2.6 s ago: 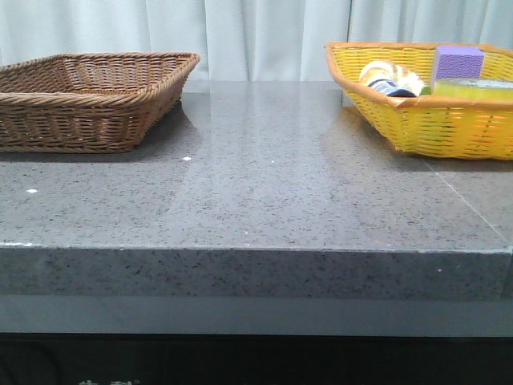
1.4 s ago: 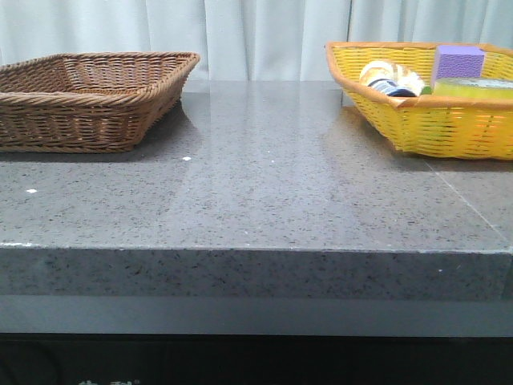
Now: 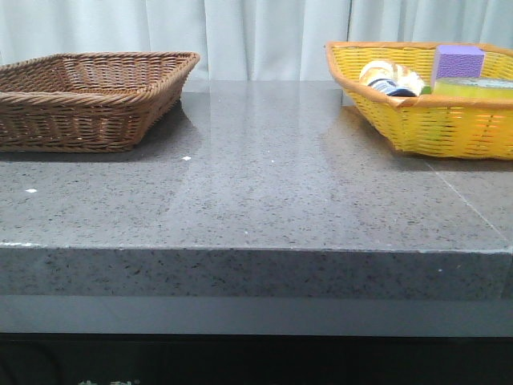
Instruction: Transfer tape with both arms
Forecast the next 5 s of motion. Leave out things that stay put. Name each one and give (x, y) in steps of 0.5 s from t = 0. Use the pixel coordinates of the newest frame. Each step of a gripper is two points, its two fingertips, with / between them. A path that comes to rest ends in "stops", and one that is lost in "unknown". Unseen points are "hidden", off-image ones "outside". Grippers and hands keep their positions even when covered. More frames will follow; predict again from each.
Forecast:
yellow tape roll: (479, 98) (479, 98) (479, 98) (479, 98) (477, 97) (471, 43) (430, 24) (343, 83) (256, 142) (259, 143) (261, 144)
robot's right gripper: outside outside outside (509, 81)/outside (503, 107)/outside outside outside (283, 80)/(299, 77) (265, 124)/(290, 117) outside outside

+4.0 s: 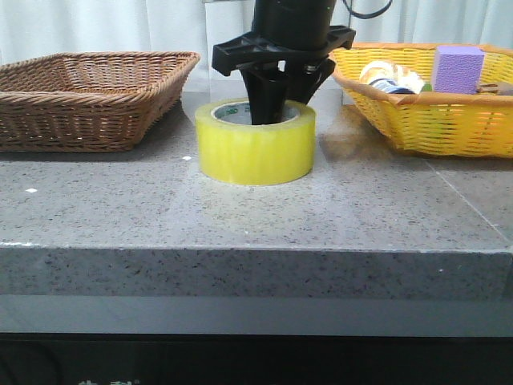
yellow tape roll: (256, 142) (259, 143) (261, 144) (261, 144) (261, 144) (261, 144) (262, 145) (260, 133) (247, 69) (183, 25) (120, 64)
robot's left gripper: outside outside outside outside outside (251, 65)/(277, 80) (281, 136)/(306, 154) (288, 162)/(302, 171) (279, 111)/(291, 118) (192, 30)/(205, 34) (103, 66)/(116, 69)
robot's right gripper: (265, 124)/(290, 117) outside outside outside outside stops

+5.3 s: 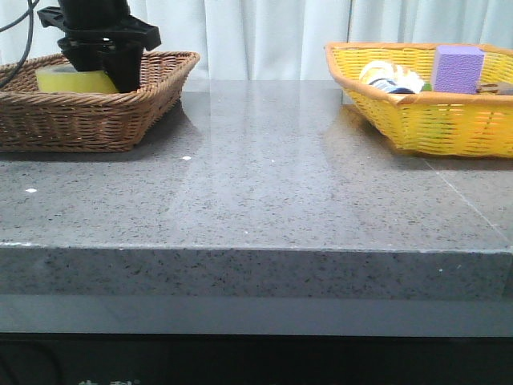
robot's left gripper: (102, 90)/(124, 96) (86, 8)/(120, 12) outside outside outside stops

